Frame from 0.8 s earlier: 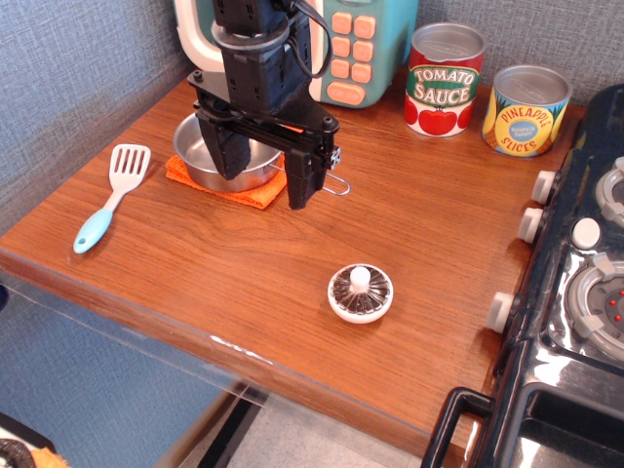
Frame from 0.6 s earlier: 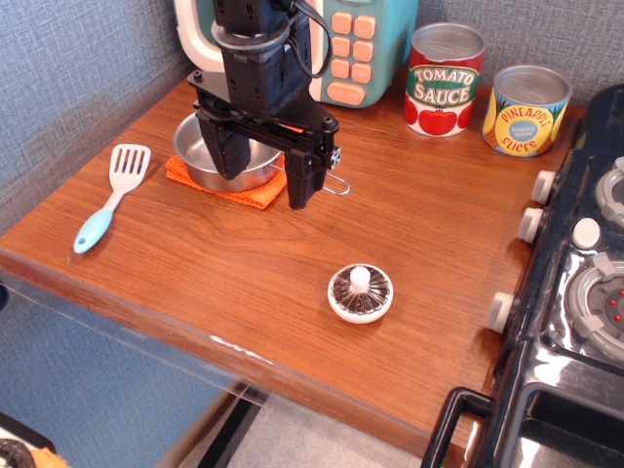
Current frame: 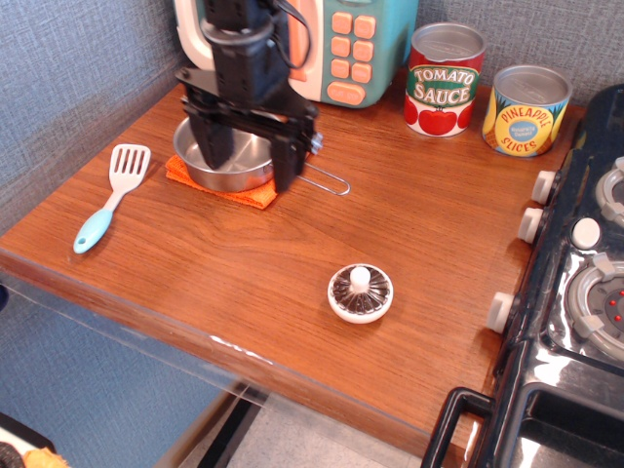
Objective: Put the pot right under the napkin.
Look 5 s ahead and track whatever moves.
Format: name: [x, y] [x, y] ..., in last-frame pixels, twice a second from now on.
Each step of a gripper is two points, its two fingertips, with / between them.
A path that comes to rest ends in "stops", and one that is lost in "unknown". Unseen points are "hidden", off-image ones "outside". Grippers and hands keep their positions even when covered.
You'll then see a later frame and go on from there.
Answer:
silver pot with wire handle: [233, 149] [233, 149] [233, 149] [234, 149] [235, 149] [253, 136] [273, 94] [227, 133] [195, 202] [181, 234] [175, 239]
black robot gripper: [216, 166]/[283, 191] [179, 131]/[240, 144] [165, 126]/[224, 136] [165, 132]/[213, 140] [175, 144]/[204, 151] [191, 132]/[205, 136] [207, 96]/[220, 100] [158, 138]/[171, 143] [128, 195]/[142, 201] [118, 220]/[132, 227] [111, 223]/[131, 231]

